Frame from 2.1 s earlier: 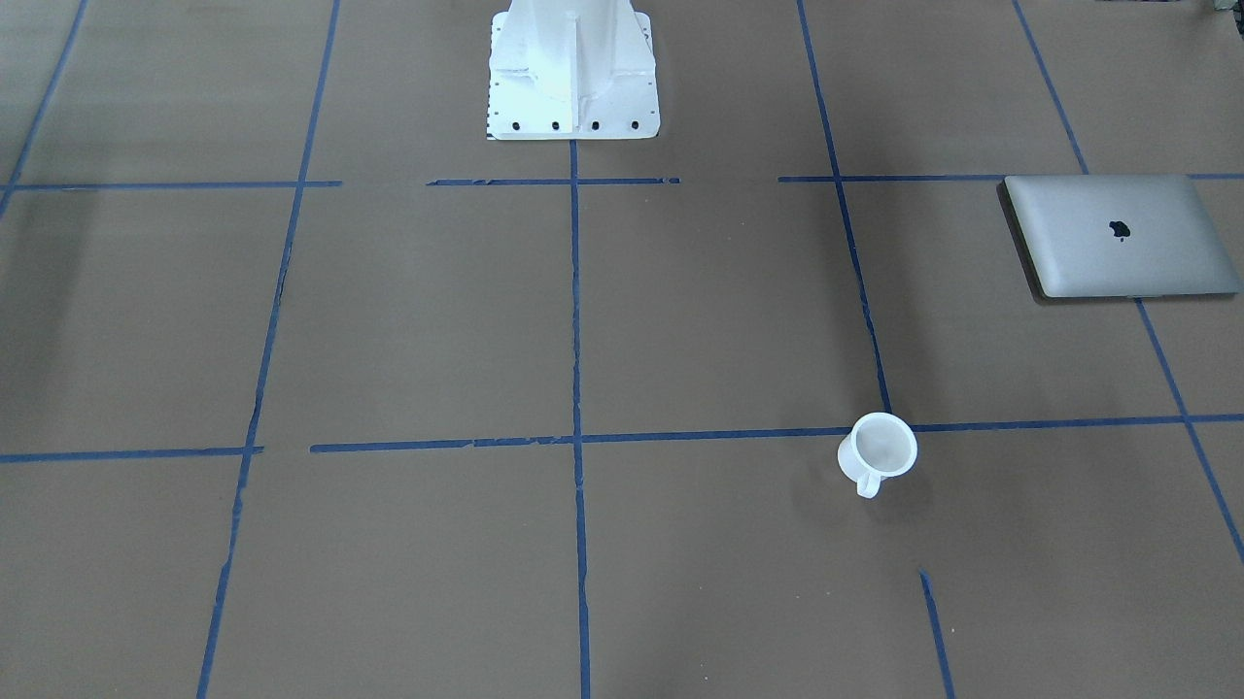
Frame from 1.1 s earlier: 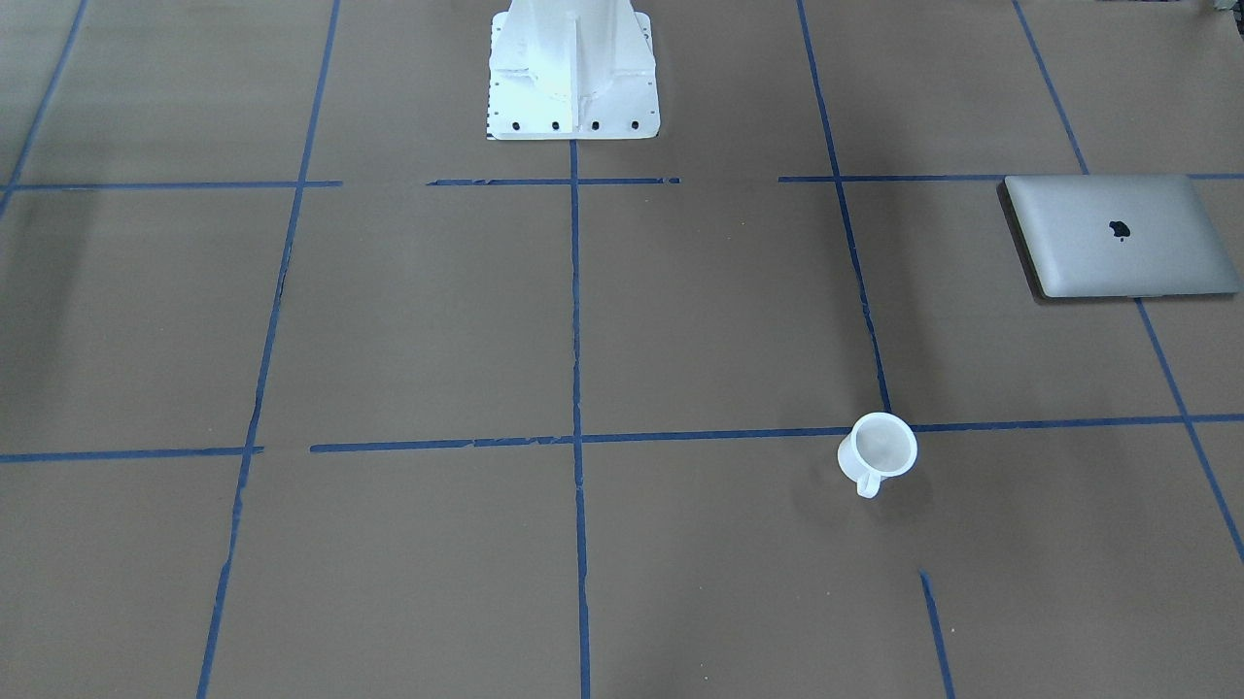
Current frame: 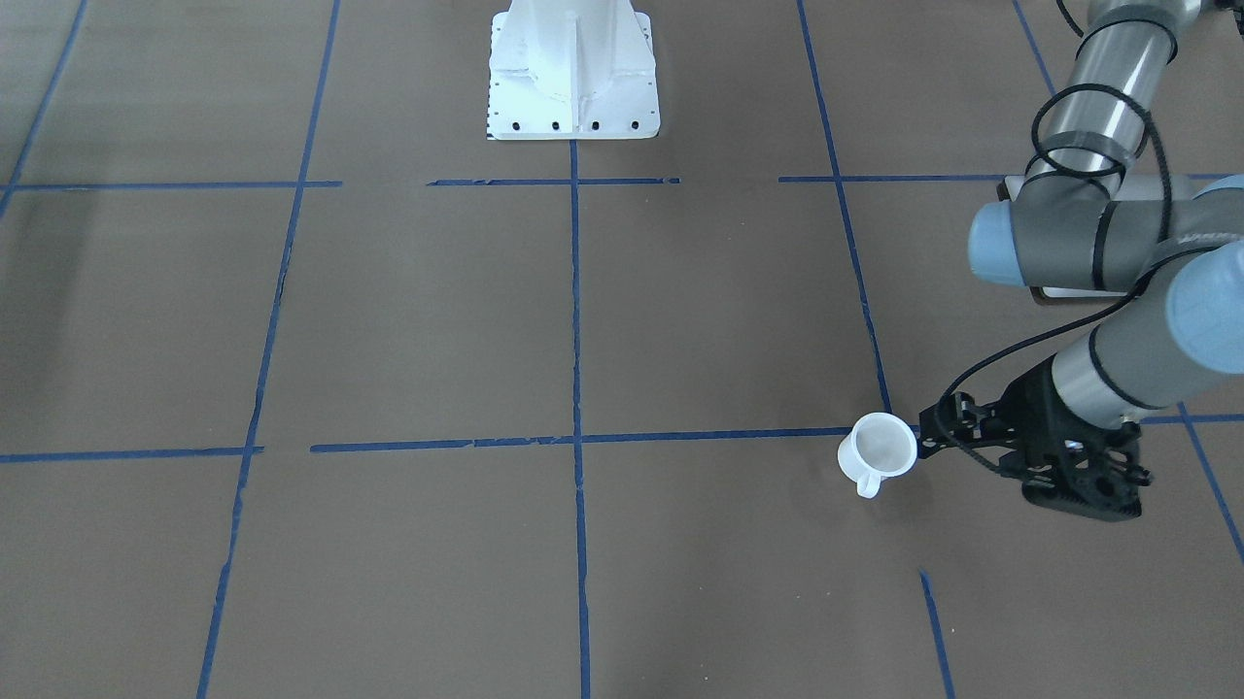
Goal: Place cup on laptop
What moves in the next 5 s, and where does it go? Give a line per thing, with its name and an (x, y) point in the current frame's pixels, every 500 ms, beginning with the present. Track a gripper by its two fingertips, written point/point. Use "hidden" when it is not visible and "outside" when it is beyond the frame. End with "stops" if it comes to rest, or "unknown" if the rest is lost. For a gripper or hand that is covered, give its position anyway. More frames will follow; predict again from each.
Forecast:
white cup with handle: (877, 452) (877, 452) (877, 451) (878, 449) (924, 425) (1061, 359) (1189, 294) (1208, 245) (1212, 222) (1207, 212) (1188, 214)
robot's left gripper: (998, 467)/(923, 448) (916, 510)/(844, 493) (898, 504)/(834, 488) (878, 498)/(849, 491) (887, 487)/(874, 484) (1023, 431)/(1010, 428) (1189, 347)/(1176, 345) (1222, 290)/(1210, 288) (1220, 266)/(1208, 265) (1216, 258)/(1205, 257) (1197, 257)/(1187, 257)

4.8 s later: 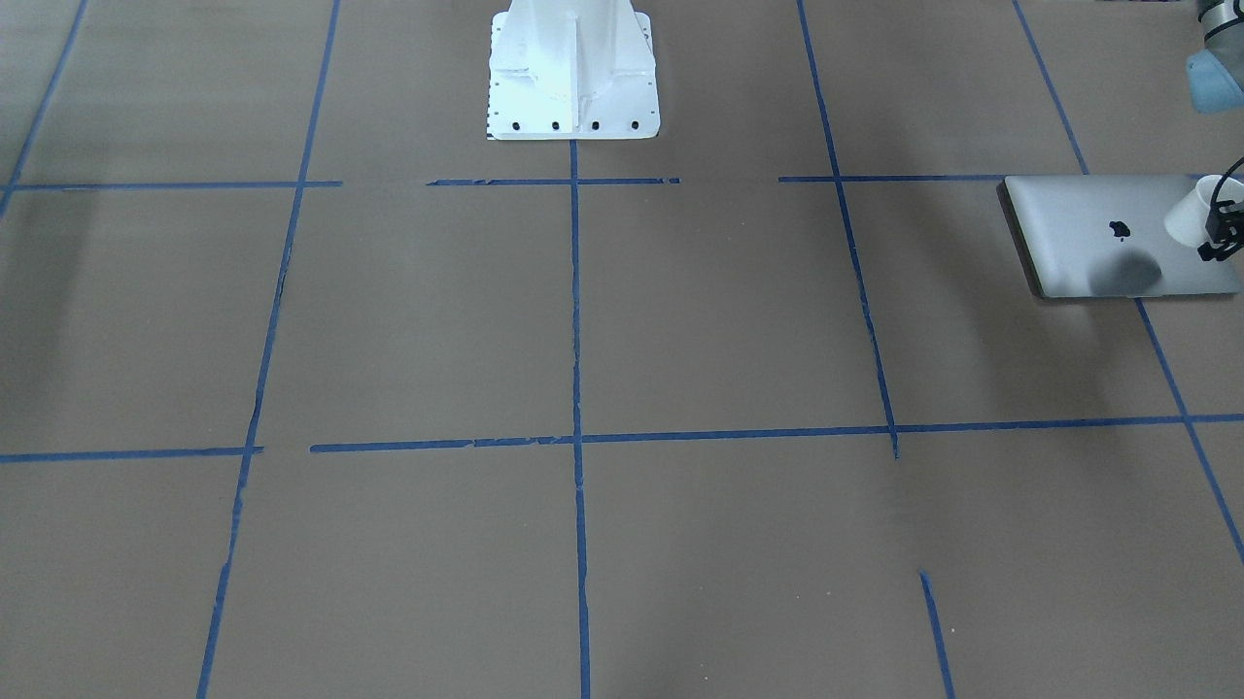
white cup with handle: (1201, 212) (1169, 217) (1137, 221) stops
robot's left gripper: (1211, 257)/(1201, 257) (1165, 258)/(1156, 258) (1148, 257)/(1133, 257) (1172, 258)/(1115, 254) outside/(1205, 239) outside outside outside outside outside outside

